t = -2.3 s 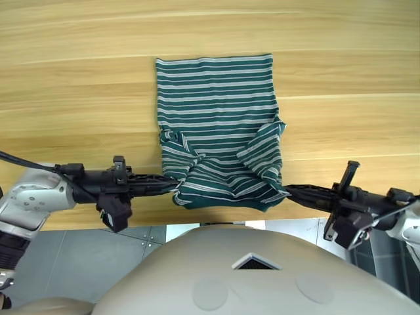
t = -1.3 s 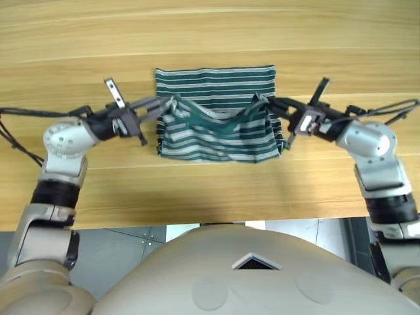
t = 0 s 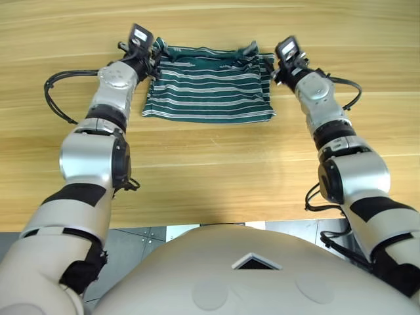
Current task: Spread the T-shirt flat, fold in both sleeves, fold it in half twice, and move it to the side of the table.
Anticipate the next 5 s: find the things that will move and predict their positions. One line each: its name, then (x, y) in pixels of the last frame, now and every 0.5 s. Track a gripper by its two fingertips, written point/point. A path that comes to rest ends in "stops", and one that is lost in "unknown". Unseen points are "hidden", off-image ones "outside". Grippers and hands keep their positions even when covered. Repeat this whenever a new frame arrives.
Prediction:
green striped T-shirt: (209, 85) (212, 101) (215, 118) (218, 135) (218, 133) (218, 131) (219, 129) (214, 131) stops
left gripper: (157, 43)/(164, 51) (153, 39)/(153, 43) (148, 35)/(142, 35) (144, 30)/(131, 28) (147, 53)/(140, 58) (150, 77)/(149, 88) (154, 100)/(159, 119) (156, 72)/(163, 97) (153, 42)/(158, 72) (143, 114)/(145, 133) (169, 156)/(166, 172)
right gripper: (289, 43)/(264, 58) (274, 53)/(252, 81) (260, 63)/(241, 105) (245, 72)/(230, 129) (263, 69)/(242, 121) (281, 66)/(254, 114) (299, 63)/(266, 107) (280, 100)/(259, 140) (278, 117)/(262, 154) (288, 146)/(278, 185) (266, 152)/(260, 191)

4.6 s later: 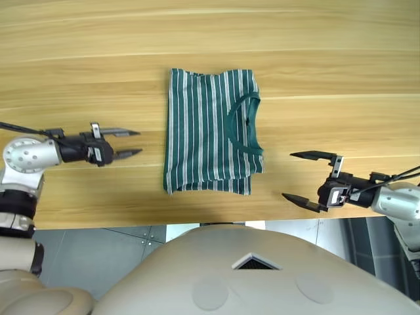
green striped T-shirt: (211, 131) (214, 132) (214, 132) (214, 131) (215, 132) (217, 132) (218, 132) (219, 131) (225, 136) (226, 152) (224, 132)
left gripper: (141, 133)/(143, 150) (176, 161)/(172, 177) (171, 165)/(168, 180) (170, 169)/(168, 183) (176, 173)/(173, 187) (182, 178)/(179, 192) (184, 182)/(182, 192) (186, 185)/(184, 190) (183, 187)/(182, 192) (182, 201)/(180, 205) (180, 112)/(180, 118)
right gripper: (289, 154)/(282, 194) (261, 152)/(255, 190) (256, 152)/(251, 192) (252, 152)/(247, 191) (249, 151)/(246, 189) (247, 150)/(244, 187) (251, 158)/(250, 180) (257, 168)/(259, 172) (261, 180)/(263, 184) (268, 188)/(270, 192) (264, 125)/(265, 129)

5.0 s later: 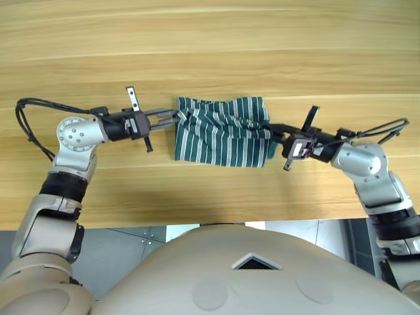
green striped T-shirt: (224, 132) (229, 112) (229, 105) (230, 98) (230, 93) (229, 94) (228, 95) (233, 95) (237, 92) (243, 100) (240, 118)
left gripper: (180, 112)/(180, 118) (192, 86)/(192, 89) (194, 89)/(194, 93) (196, 93)/(196, 97) (199, 96)/(199, 99) (208, 94)/(208, 98) (204, 99)/(204, 103) (197, 95)/(196, 98) (190, 89)/(189, 92) (190, 121)/(189, 124) (210, 127)/(209, 131)
right gripper: (264, 125)/(265, 129) (261, 91)/(260, 94) (262, 60)/(252, 71) (263, 29)/(244, 48) (255, 11)/(232, 33) (210, 44)/(204, 53) (199, 74)/(199, 77) (210, 81)/(209, 84) (217, 77)/(216, 80) (220, 88)/(220, 91) (214, 110)/(214, 112)

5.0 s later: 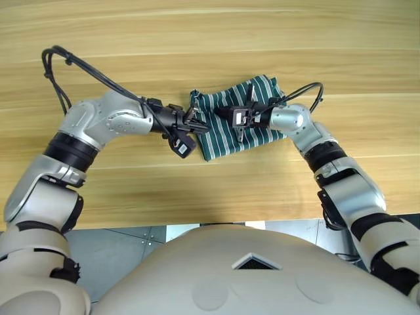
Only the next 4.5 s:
green striped T-shirt: (240, 118) (239, 119) (238, 120) (237, 120) (237, 120) (237, 120) (237, 122) (237, 122) (288, 108) (351, 90)
left gripper: (210, 127)/(209, 131) (214, 122)/(213, 125) (216, 120)/(214, 123) (215, 121)/(214, 124) (215, 121)/(214, 124) (216, 121)/(214, 124) (213, 114)/(212, 117) (137, 22)/(129, 23) (128, 10)/(121, 9) (141, 22)/(136, 20)
right gripper: (214, 110)/(214, 112) (212, 107)/(212, 109) (209, 114)/(209, 117) (207, 123)/(207, 125) (210, 105)/(210, 107) (214, 81)/(214, 84) (224, 58)/(224, 60) (231, 108)/(231, 110) (282, 104)/(281, 106) (344, 82)/(342, 84)

